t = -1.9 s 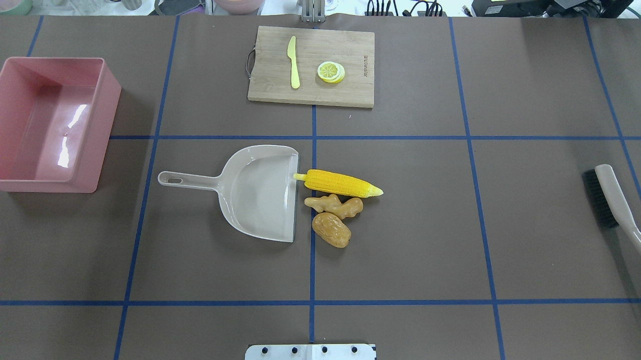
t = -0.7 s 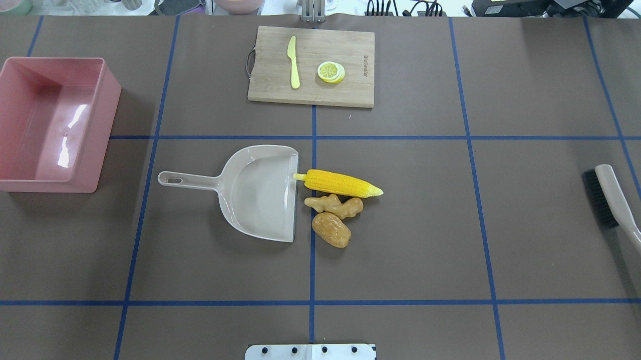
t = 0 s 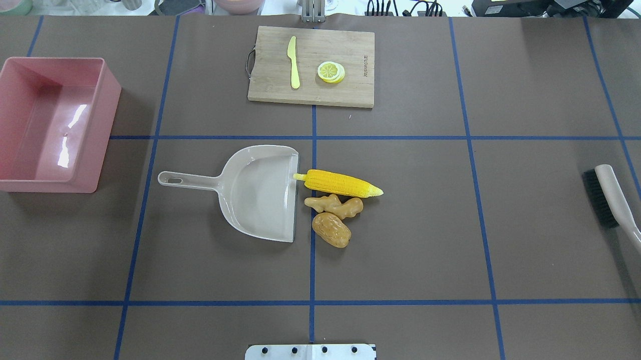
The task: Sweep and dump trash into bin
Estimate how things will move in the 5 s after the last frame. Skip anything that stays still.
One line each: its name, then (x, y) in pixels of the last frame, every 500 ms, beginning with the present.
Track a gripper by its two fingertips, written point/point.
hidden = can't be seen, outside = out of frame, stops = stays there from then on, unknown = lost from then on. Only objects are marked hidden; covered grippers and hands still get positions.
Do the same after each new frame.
robot's left gripper: outside outside outside outside outside (53, 75)/(86, 101) (143, 106)/(163, 139) (185, 133)/(195, 170) (197, 162)/(202, 199) (194, 172)/(198, 209) (199, 171)/(202, 207)

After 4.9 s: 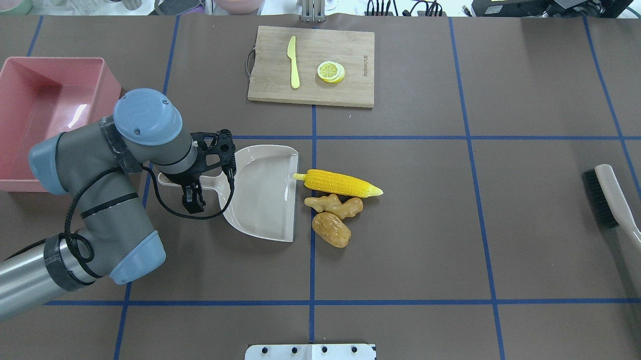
white brush with black bristles: (614, 207) (614, 207) (614, 207) (614, 207) (614, 207) (621, 206) (620, 185) (591, 161) (533, 142) (488, 142) (449, 156)
yellow corn cob: (340, 183) (340, 183) (340, 183) (340, 183) (340, 183) (340, 183) (341, 180) (341, 171) (340, 164) stops
robot's left gripper: (199, 170)/(203, 206) (197, 173)/(199, 209) (197, 177)/(198, 209) (195, 179)/(196, 212) (196, 186)/(196, 208) (197, 194)/(197, 206) (202, 194)/(202, 206) (200, 190)/(199, 203) stops
robot's right gripper: outside outside (630, 259)/outside (629, 266)/outside (635, 270)/outside (636, 269)/outside (638, 254)/outside (607, 224)/(618, 223) (536, 201)/(547, 201) (476, 197)/(487, 198) (425, 223)/(435, 225)

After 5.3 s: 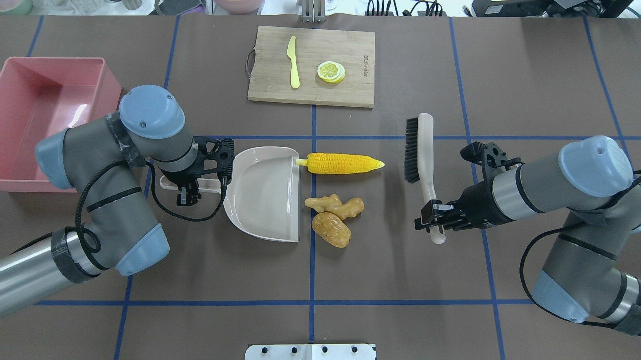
white brush with black bristles: (423, 166) (417, 172) (406, 187) (427, 170) (448, 154) (461, 145) (470, 139) (482, 132) (482, 132) (457, 146) (431, 159)
robot's right gripper: (416, 226)/(426, 228) (407, 232)/(416, 234) (399, 244)/(408, 246) (402, 244)/(410, 246) (437, 210)/(445, 213) (458, 197)/(465, 200) (464, 190)/(471, 194) (473, 191)/(481, 195) (482, 181)/(489, 185) (473, 191)/(480, 195) (413, 222)/(422, 225)

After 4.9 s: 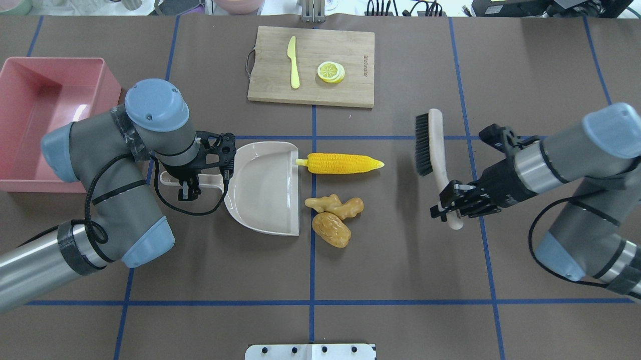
white brush with black bristles: (435, 158) (411, 168) (401, 182) (398, 198) (379, 212) (344, 214) (324, 213) (307, 211) (323, 186) (350, 146) (366, 116)
yellow corn cob: (340, 164) (340, 164) (340, 164) (340, 163) (331, 156) (318, 143) (316, 141) stops
tan ginger root: (335, 206) (335, 206) (335, 206) (335, 206) (330, 204) (305, 195) (292, 193) (280, 191) stops
brown potato: (332, 230) (332, 230) (332, 230) (332, 230) (330, 231) (322, 236) (316, 245) (311, 253) stops
robot's right gripper: (422, 219)/(431, 221) (395, 227)/(405, 229) (399, 233)/(408, 235) (394, 253)/(403, 255) (371, 272)/(380, 274) (337, 272)/(346, 274) (306, 278)/(316, 279) (298, 266)/(309, 268) (336, 223)/(346, 224) (371, 195)/(378, 192) (390, 165)/(396, 162)

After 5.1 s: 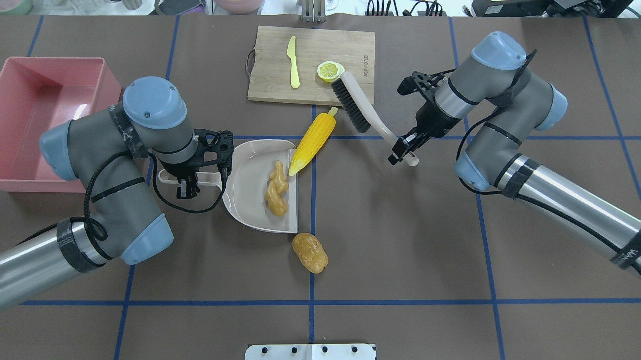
white brush with black bristles: (368, 113) (353, 126) (344, 140) (333, 149) (319, 162) (307, 172) (294, 181) (334, 188) (340, 240) (341, 259) (350, 255)
yellow corn cob: (312, 141) (311, 144) (307, 152) (302, 161) (286, 173) (274, 179) (265, 185) (275, 182) stops
tan ginger root: (277, 189) (277, 187) (277, 187) (278, 187) (263, 188) (252, 186) (247, 183) (250, 183) stops
robot's right gripper: (390, 164)/(396, 161) (376, 175)/(382, 173) (367, 190)/(373, 187) (354, 202)/(361, 200) (334, 223)/(342, 220) (318, 241)/(326, 238) (307, 243)/(317, 241) (346, 253)/(357, 253) (339, 309)/(352, 310) (335, 331)/(349, 333) (358, 318)/(371, 319)

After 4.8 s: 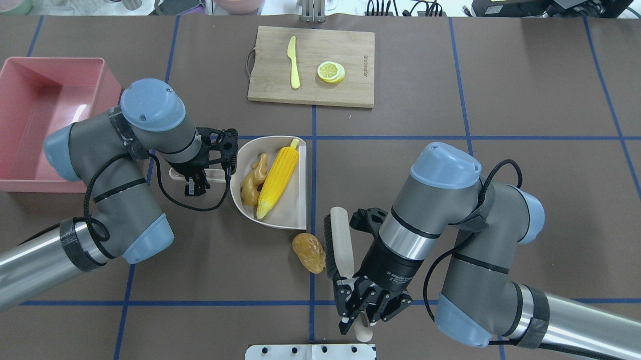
white dustpan: (254, 180) (253, 181) (250, 184) (249, 186) (250, 187) (252, 188) (251, 187) (248, 187) (240, 189) (228, 192) (222, 195)
white brush with black bristles: (344, 262) (358, 246) (373, 288) (371, 318) (357, 325) (350, 319) (350, 302) (350, 273) (340, 250) (338, 229) (351, 243)
yellow corn cob: (278, 179) (277, 180) (273, 182) (272, 184) (273, 185) (274, 186) (272, 185) (269, 185) (261, 187) (250, 190) (243, 193)
tan ginger root: (254, 180) (253, 181) (249, 183) (248, 184) (249, 185) (251, 186) (249, 186) (246, 185) (238, 187) (227, 190) (220, 193)
robot's left gripper: (209, 177)/(208, 190) (207, 178)/(205, 191) (204, 180)/(203, 192) (204, 181)/(202, 194) (205, 184)/(204, 196) (207, 187)/(205, 199) (206, 185)/(204, 197) (202, 184)/(200, 196) (192, 187)/(190, 200) (180, 189)/(178, 202) (176, 193)/(174, 206)
robot's right gripper: (343, 331)/(357, 332) (382, 310)/(393, 310) outside outside outside outside outside (374, 335)/(383, 334) (363, 306)/(372, 305) (360, 286)/(369, 286) (362, 294)/(374, 295)

